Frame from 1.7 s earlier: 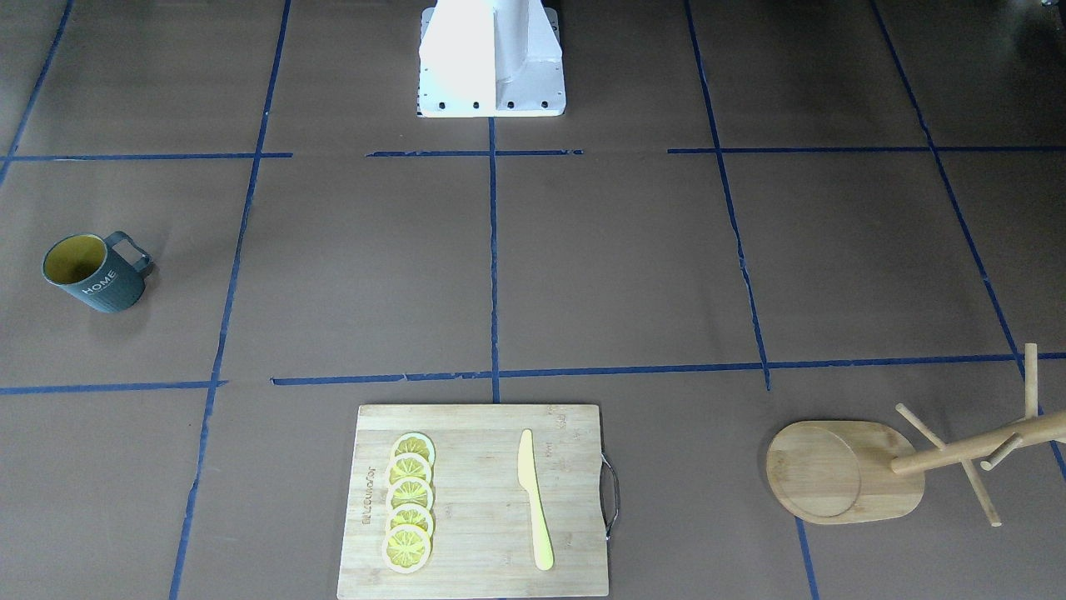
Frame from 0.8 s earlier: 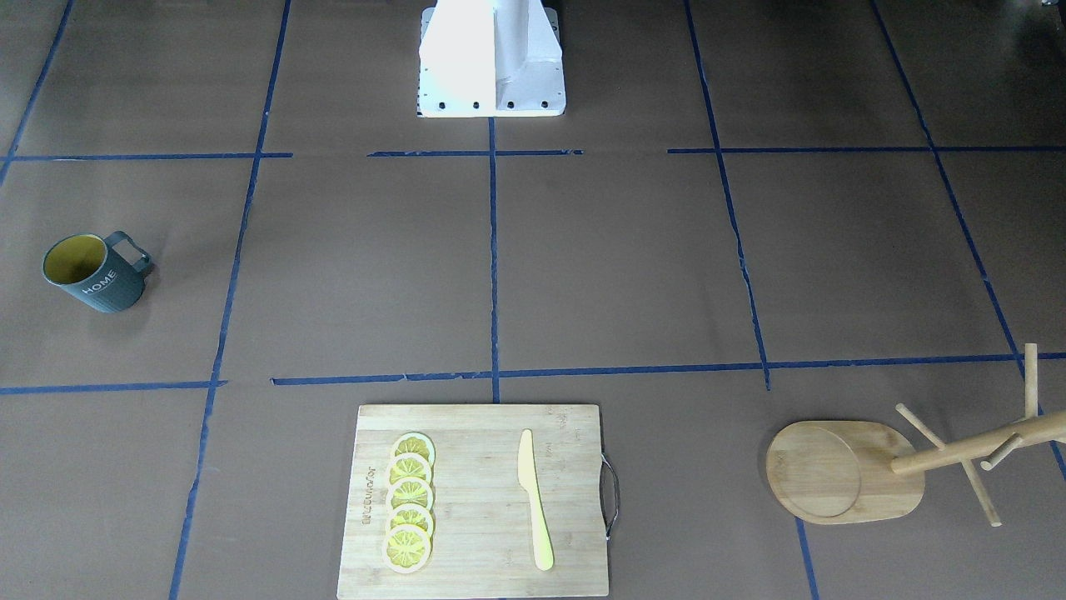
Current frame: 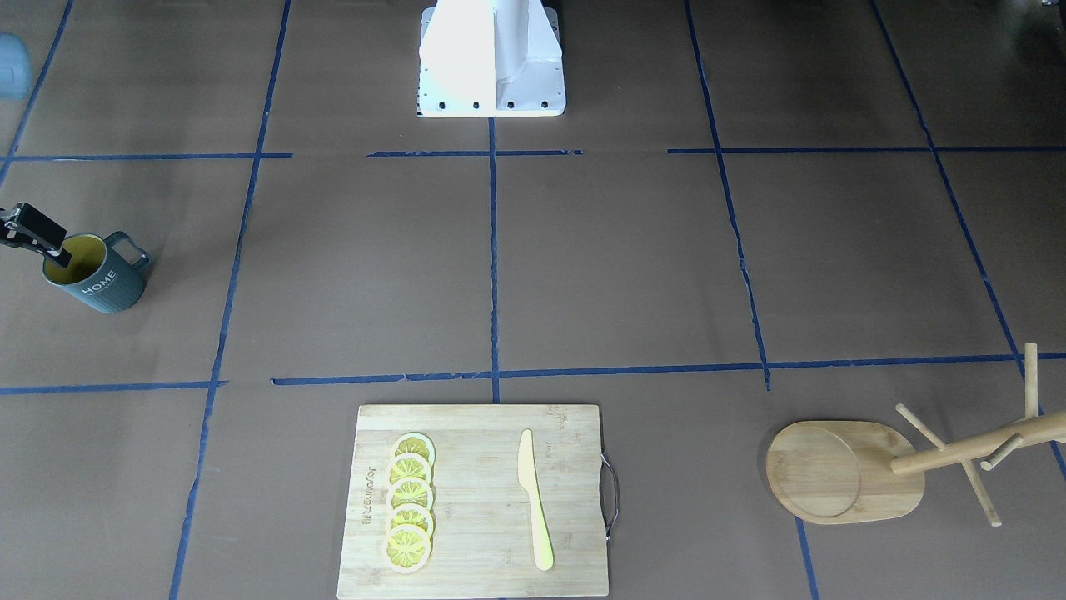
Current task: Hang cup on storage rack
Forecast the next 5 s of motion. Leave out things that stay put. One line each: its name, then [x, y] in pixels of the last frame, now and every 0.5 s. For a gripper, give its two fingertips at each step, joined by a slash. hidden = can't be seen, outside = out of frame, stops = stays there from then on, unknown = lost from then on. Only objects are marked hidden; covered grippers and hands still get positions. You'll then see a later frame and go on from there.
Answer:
blue mug with yellow interior: [97, 272] [97, 272] [97, 272] [106, 265] [139, 262] [206, 266] [319, 263] [446, 258] [471, 251] [495, 243] [500, 242]
robot's right gripper: [53, 264]/outside [71, 260]/[12, 260] [77, 261]/[29, 261] [78, 261]/[55, 262] [85, 268]/[82, 268] [149, 267]/[147, 267] [306, 260]/[304, 259] [425, 249]/[423, 248] [472, 248]/[469, 247] [482, 233]/[480, 232] [484, 243]/[466, 228]

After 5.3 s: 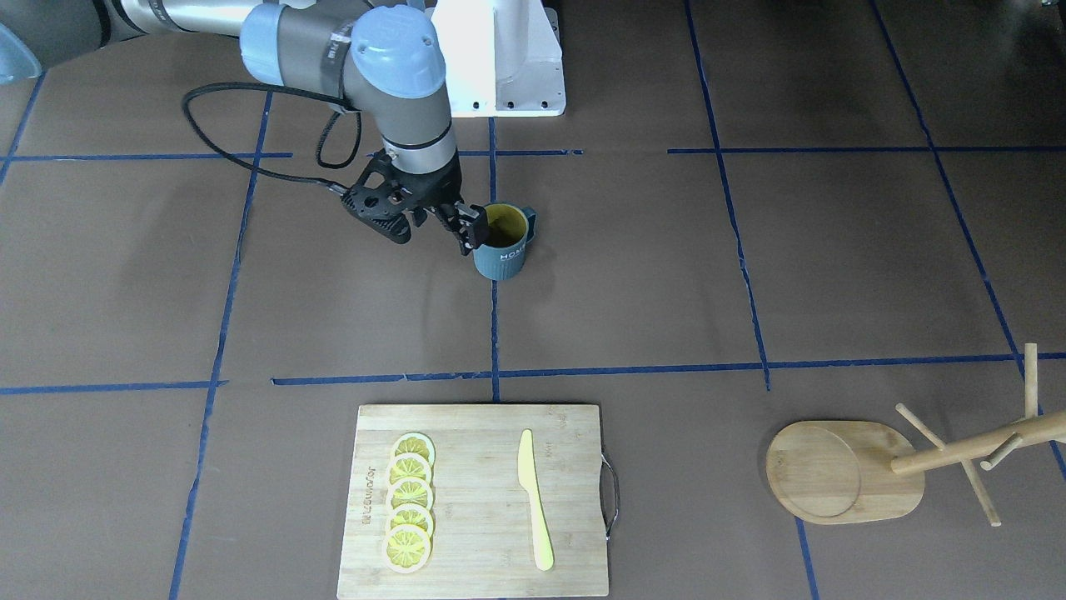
robot's left gripper: outside outside outside outside outside/[1041, 205] [900, 272]/[840, 232] [725, 266]/[682, 217] [646, 271]/[614, 222] [595, 258]/[567, 213] [564, 243]/[536, 201] [538, 232]/[510, 191]
robot's right gripper: [461, 254]/[420, 228] [283, 276]/[217, 260] [53, 271]/outside outside outside stops

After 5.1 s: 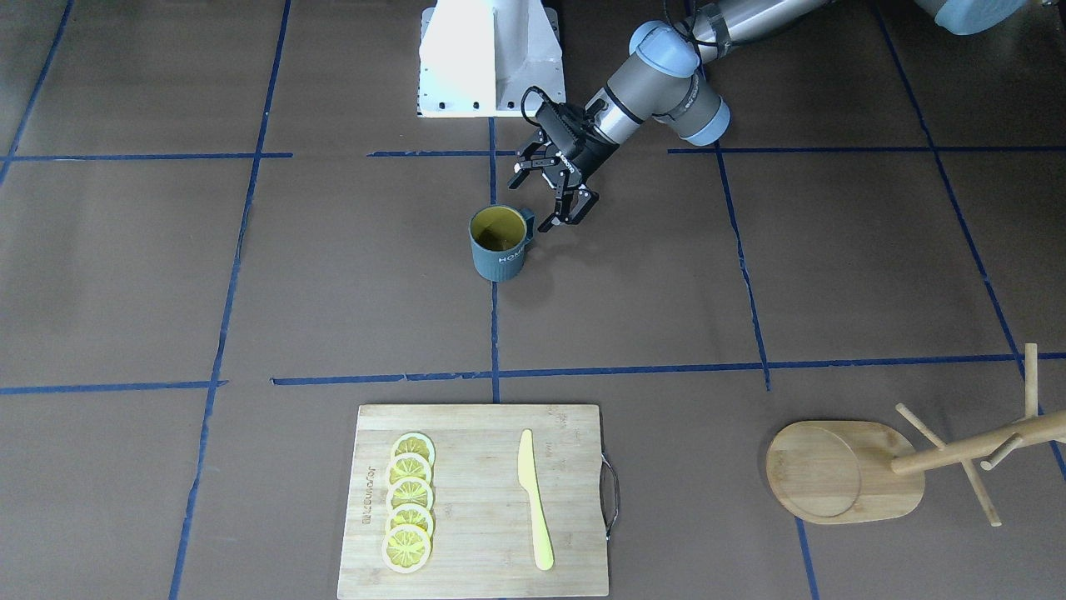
blue mug with yellow interior: [500, 242] [499, 242] [498, 242] [497, 242] [494, 242] [491, 242] [505, 257] [541, 291] [577, 324] [679, 368] [785, 412]
robot's left gripper: [531, 230]/[503, 190] [526, 239]/[496, 200] [529, 245]/[498, 209] [531, 248]/[500, 213] [529, 251]/[504, 224] [513, 242]/[505, 233] [514, 243]/[505, 234] [529, 262]/[518, 255] [563, 293]/[555, 289] [650, 343]/[649, 344] [750, 376]/[762, 382]

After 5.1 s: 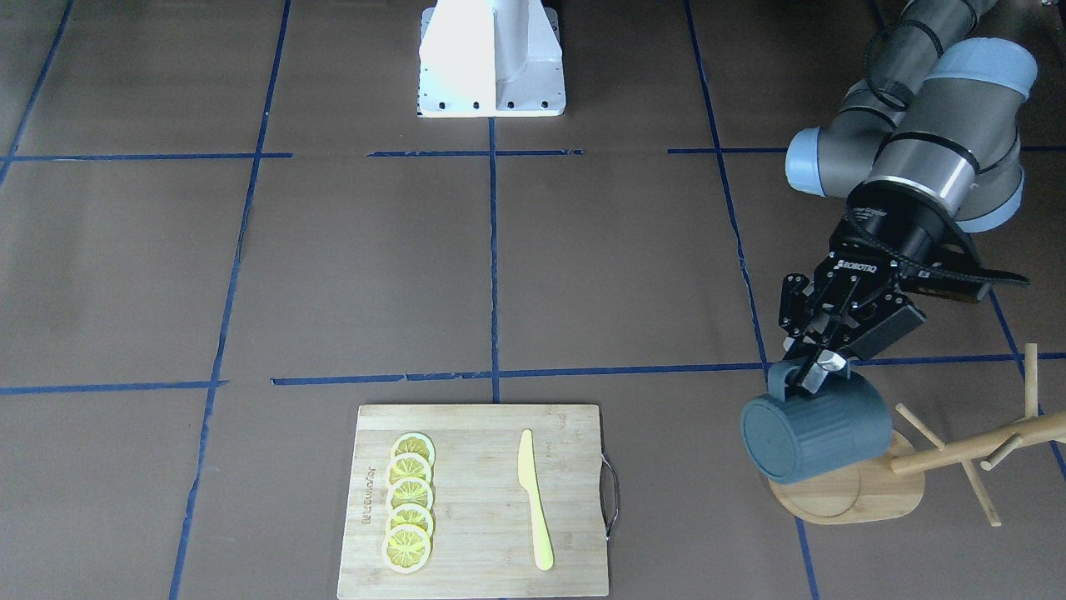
blue mug with yellow interior: [816, 425] [892, 455] [936, 464] [960, 458] [971, 461] [976, 467] stops
robot's left gripper: [781, 384]/[797, 391] [883, 419]/[908, 428] [928, 420]/[953, 429] [945, 415]/[971, 423] [964, 415]/[990, 422] [971, 413]/[995, 420] [967, 415]/[993, 422] [935, 399]/[1026, 424] [917, 362]/[1020, 390] [878, 301]/[936, 309] [922, 307]/[922, 296]

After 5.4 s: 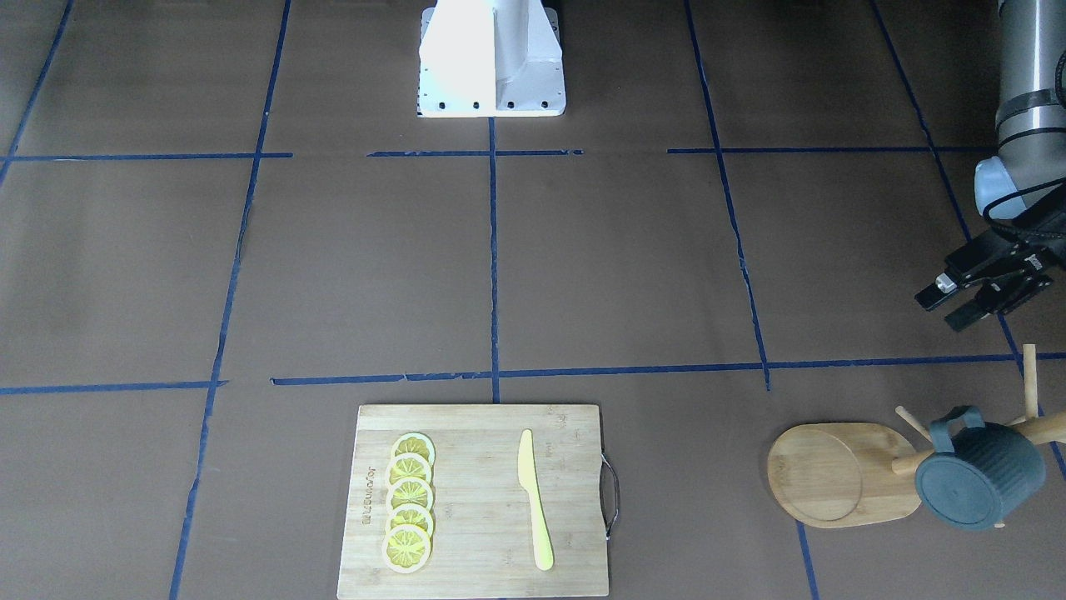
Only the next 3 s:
robot's left gripper: [951, 331]/[919, 310] [1011, 339]/[961, 314] outside/[1024, 340] outside outside outside outside

